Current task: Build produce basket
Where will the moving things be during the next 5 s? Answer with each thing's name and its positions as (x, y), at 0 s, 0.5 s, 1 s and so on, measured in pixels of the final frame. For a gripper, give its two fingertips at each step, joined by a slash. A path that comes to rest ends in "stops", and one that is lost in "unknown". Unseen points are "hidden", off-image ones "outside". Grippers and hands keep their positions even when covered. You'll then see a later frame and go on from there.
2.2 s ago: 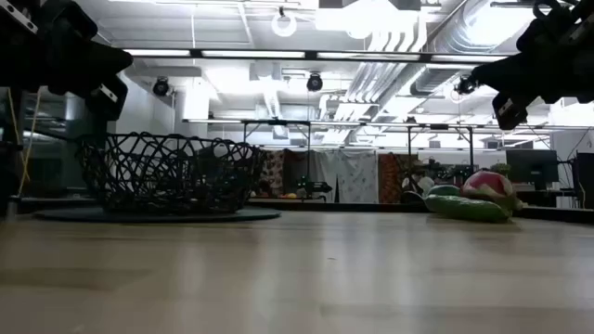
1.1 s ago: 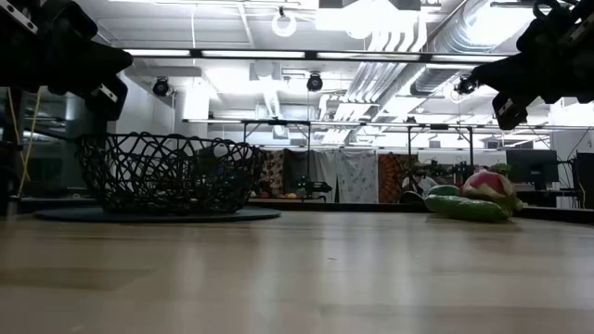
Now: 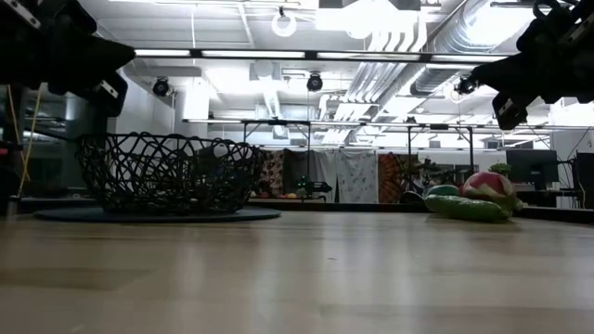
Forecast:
bunch of red grapes: hidden hidden hidden hidden hidden hidden hidden hidden hidden (590, 126) (583, 88)
robot's left gripper: (133, 34)/(133, 34) outside outside outside outside stops
robot's right gripper: (471, 76)/(471, 76) (471, 76)/(471, 76) (470, 76)/(470, 76) outside/(479, 0) outside/(507, 29) (590, 25)/(540, 67) outside/(565, 175) outside outside outside (543, 54)/(543, 54)

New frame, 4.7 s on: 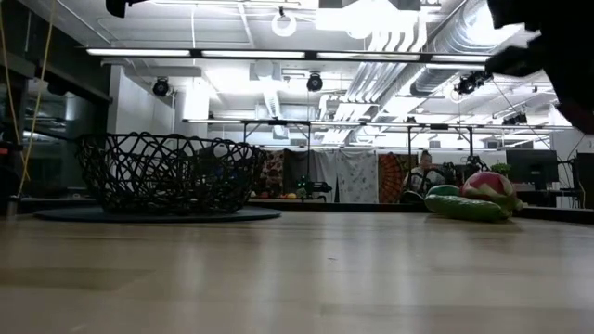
bunch of red grapes: (590, 126) (577, 63) (336, 45) (327, 44) (317, 43) (300, 46) (286, 46) (261, 32) (278, 33) (257, 40) (229, 42)
robot's left gripper: outside outside outside outside outside outside (272, 16)/outside (285, 24)/outside (288, 29)/(305, 7) (291, 17)/(295, 13) (245, 4)/(249, 2)
robot's right gripper: (574, 114)/(574, 114) (506, 2)/(506, 2) outside outside outside outside outside outside outside outside outside

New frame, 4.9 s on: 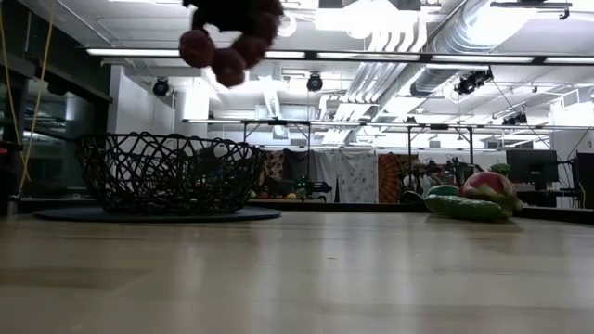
bunch of red grapes: (237, 43) (197, 39) (181, 91) (174, 121) (171, 150) (173, 170) (179, 174) stops
robot's left gripper: (261, 12)/(264, 10) (228, 26)/(230, 28) (216, 97)/(215, 100) (203, 127)/(202, 129) (203, 146)/(200, 151) (201, 147)/(197, 158) (206, 125)/(201, 139) (227, 54)/(235, 44) outside outside outside
robot's right gripper: outside outside outside outside outside outside outside outside outside (414, 23)/(428, 32) (464, 163)/(488, 163)

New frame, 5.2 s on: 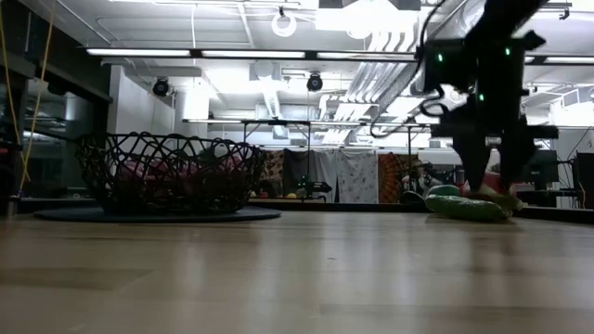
green cucumber: (466, 208) (466, 208) (466, 208) (456, 199) (377, 48) (369, 3) hidden (362, 2) (355, 3) (351, 2) (350, 3)
robot's right gripper: (474, 192)/(502, 190) (460, 200)/(487, 199) (459, 219)/(486, 217) (464, 208)/(475, 208) (373, 53)/(379, 61) outside/(353, 7) outside outside outside outside outside

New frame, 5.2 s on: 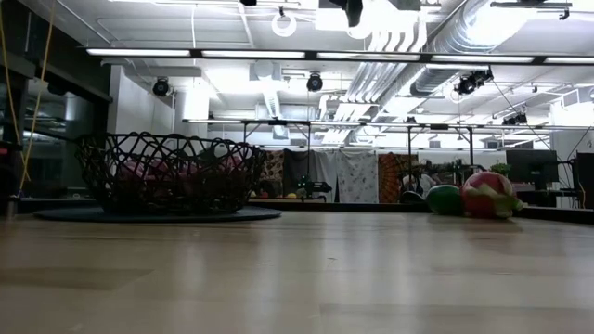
green cucumber: (349, 3) (227, 1) hidden (194, 42) (173, 138) (173, 172) (177, 180) stops
robot's left gripper: outside outside outside (214, 35)/(218, 28) (192, 135)/(196, 133) (185, 166)/(188, 163) (185, 159)/(191, 152) (225, 75)/(232, 58) outside outside outside

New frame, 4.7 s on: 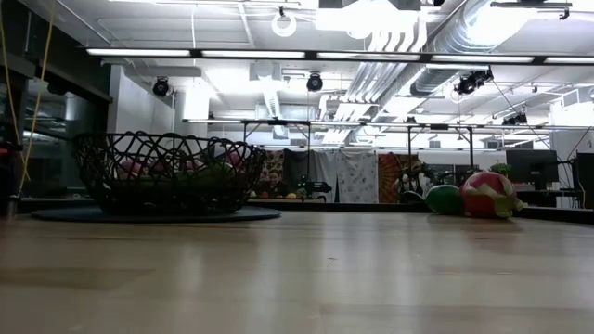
brown sweet potato: hidden hidden hidden hidden hidden hidden hidden hidden hidden (506, 78) (410, 47)
robot's right gripper: outside outside outside outside (537, 55)/(554, 83) outside outside outside outside (503, 79)/(508, 84) (373, 19)/(377, 28)

